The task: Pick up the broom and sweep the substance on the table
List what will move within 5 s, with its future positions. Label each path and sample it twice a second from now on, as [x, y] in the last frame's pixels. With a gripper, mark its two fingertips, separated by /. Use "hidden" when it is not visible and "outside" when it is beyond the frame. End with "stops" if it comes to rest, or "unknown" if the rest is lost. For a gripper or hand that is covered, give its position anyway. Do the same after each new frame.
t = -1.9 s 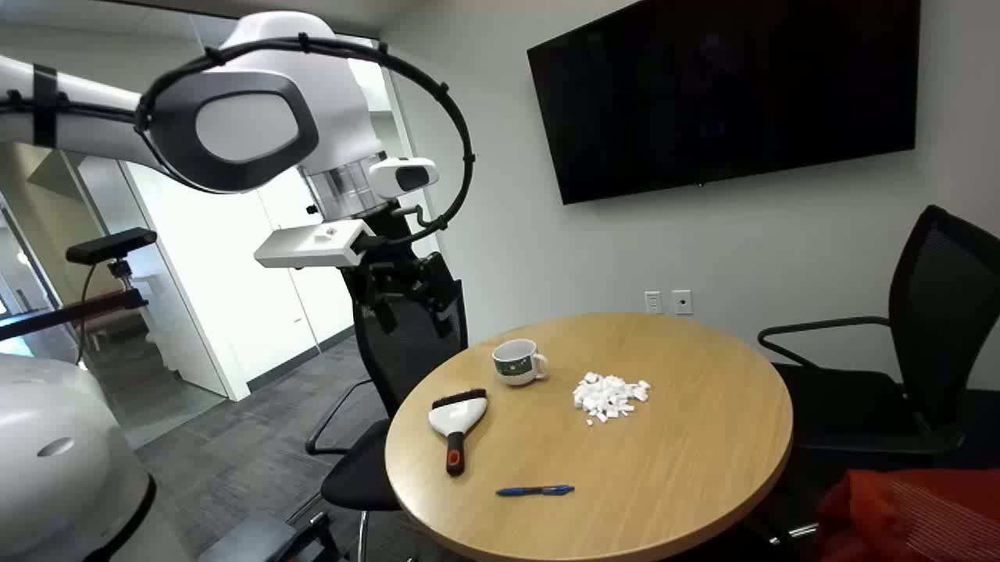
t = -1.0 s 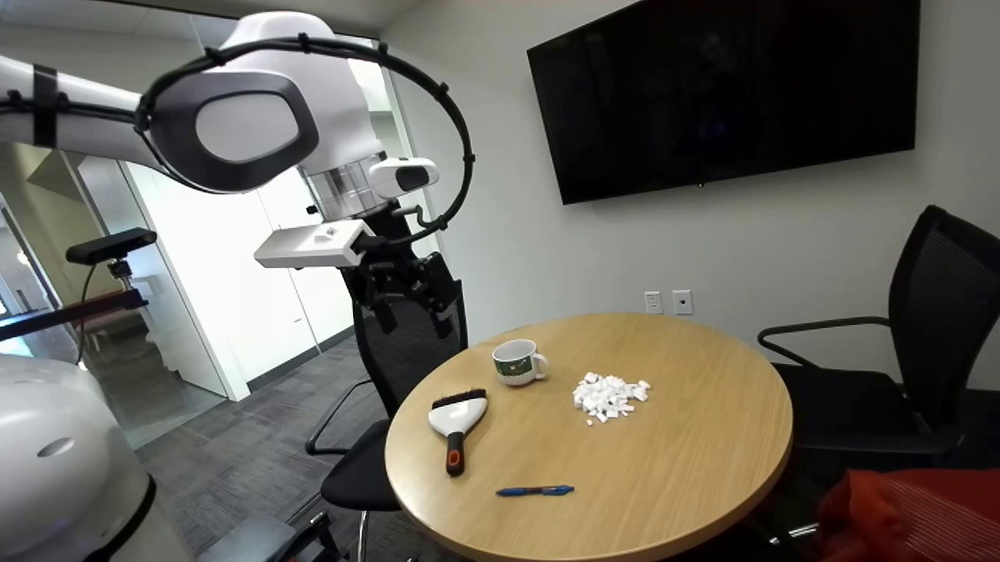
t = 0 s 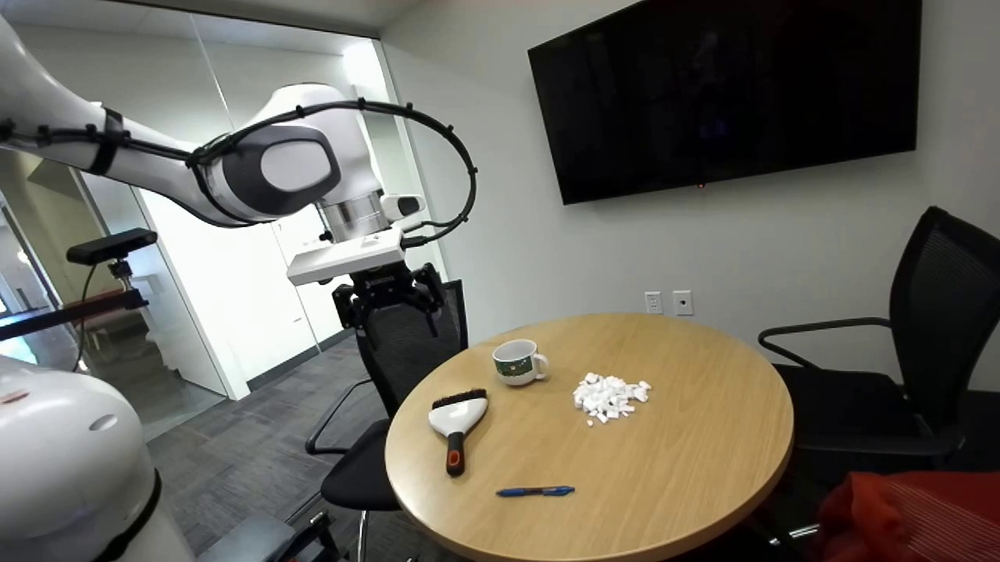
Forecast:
gripper: [436, 332]/[382, 346] [443, 330]/[390, 343] [456, 359]/[410, 372] [445, 397]/[399, 410] [445, 399]/[400, 410] [447, 393]/[402, 406] [456, 397]/[412, 411] [458, 407]/[414, 419] [459, 414]/[417, 424] [470, 424]/[429, 433] [478, 436]/[438, 447]

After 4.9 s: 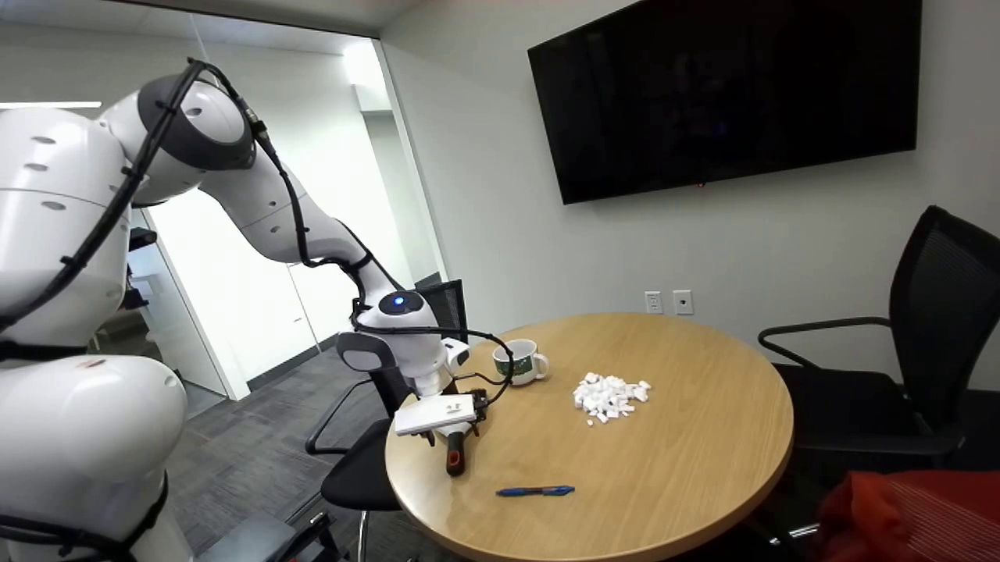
white hand broom with black handle: [458, 423] [458, 423] [458, 423] [458, 423] [458, 423] [457, 423] [457, 423] [453, 417] [461, 403] [489, 387] [509, 379]
gripper: [476, 434]/[436, 444] [482, 441]/[442, 451] [481, 441]/[442, 452] [476, 442]/[447, 450] [474, 441]/[445, 450] [468, 444]/[448, 450] [467, 444]/[451, 448] [456, 443]/[440, 448] [458, 425]/[441, 430] [483, 405]/[465, 407] [503, 393]/[486, 393]

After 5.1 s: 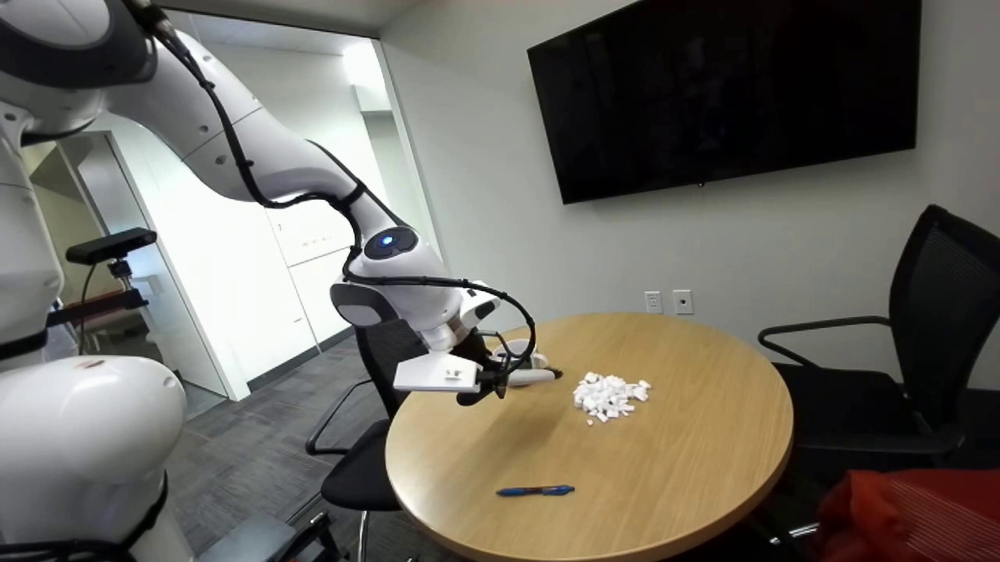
white hand broom with black handle: [512, 378] [542, 357] [576, 334] [606, 330] [617, 342] [620, 351] [615, 364] [605, 375] [585, 383] [562, 389] [562, 383]
pile of white foam pieces: [608, 397] [608, 397] [608, 397] [608, 397] [608, 397] [608, 397] [608, 397] [605, 399] [595, 408] [582, 420] [575, 426]
gripper: [503, 395]/[485, 395] [521, 378]/[504, 376] [560, 335]/[544, 331] [588, 337]/[573, 334] [600, 347]/[586, 342] [606, 351]/[592, 347] [600, 366]/[586, 362] [591, 379]/[577, 376] [564, 396]/[550, 392] [526, 415]/[513, 411] [537, 368]/[525, 364]

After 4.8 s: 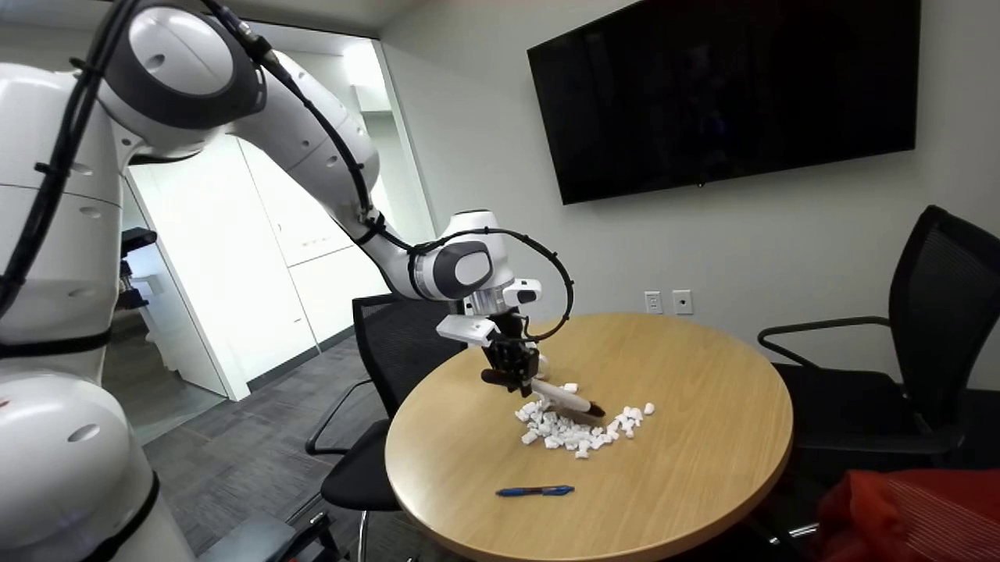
white hand broom with black handle: [548, 393] [582, 369] [616, 344] [626, 358] [623, 376] [609, 391] [577, 398] [563, 368] [559, 348] [565, 358] [558, 372]
gripper: [528, 394]/[515, 390] [560, 340]/[548, 335] [595, 345]/[583, 338] [606, 363]/[595, 355] [602, 380]/[590, 373] [588, 390]/[576, 384] [546, 402]/[535, 397] [546, 364]/[534, 360] [540, 349]/[526, 347] [553, 361]/[538, 361] [552, 377]/[537, 377]

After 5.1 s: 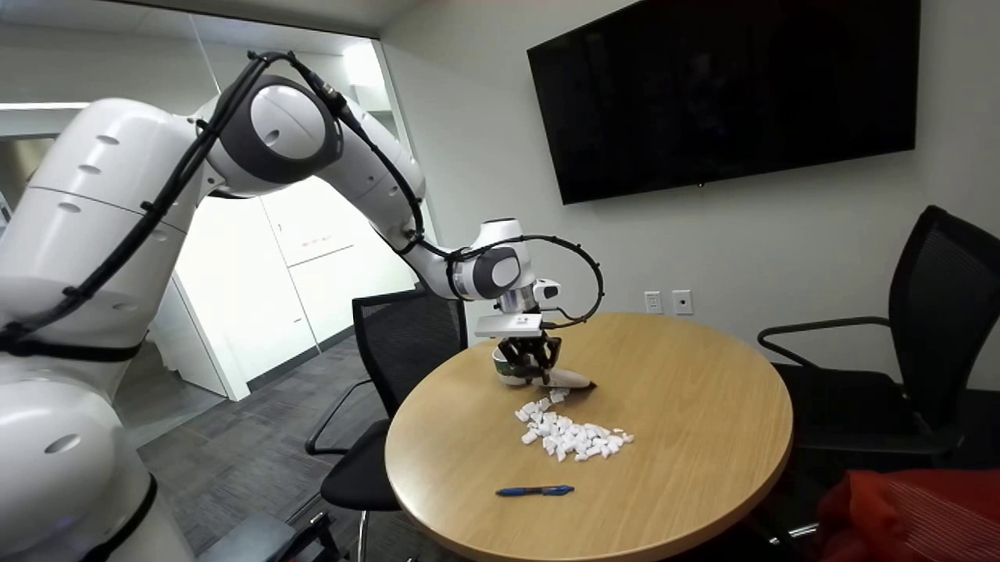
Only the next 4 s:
white hand broom with black handle: [555, 376] [546, 375] [536, 374] [554, 371] [589, 369] [624, 366] [633, 381] stops
gripper: [547, 381]/[532, 381] [521, 399]/[505, 397] [509, 391]/[493, 389] [531, 355]/[517, 354] [580, 347]/[568, 343] [605, 369]/[596, 361] [602, 396]/[595, 387] [605, 404]/[596, 393] [596, 389]/[578, 368]

